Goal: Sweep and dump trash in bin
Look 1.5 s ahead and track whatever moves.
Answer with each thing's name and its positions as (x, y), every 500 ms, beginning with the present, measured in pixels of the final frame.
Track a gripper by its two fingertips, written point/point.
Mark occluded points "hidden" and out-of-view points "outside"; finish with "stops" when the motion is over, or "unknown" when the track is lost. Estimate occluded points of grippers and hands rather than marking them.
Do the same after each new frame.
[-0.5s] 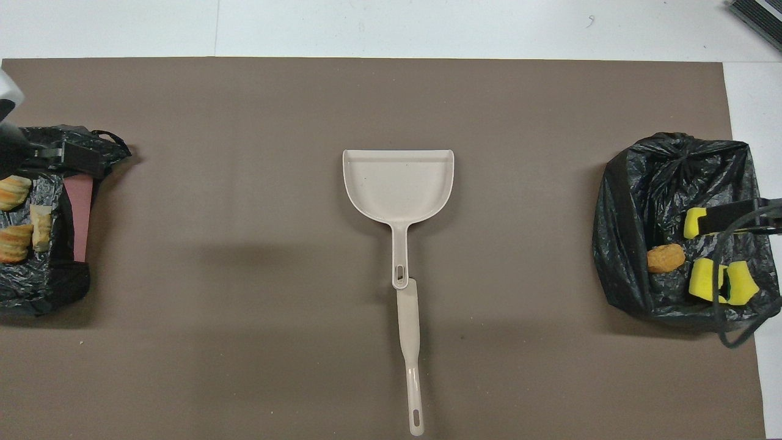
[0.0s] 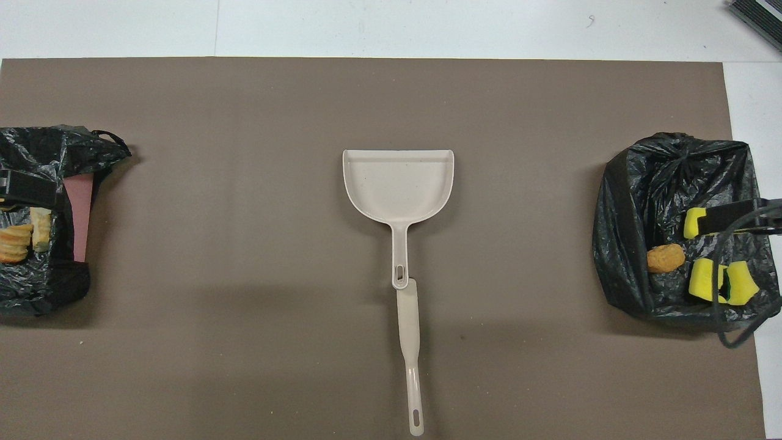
robot's left gripper: (55, 202)/outside (38, 218)/outside (45, 222)/outside (45, 223)/outside

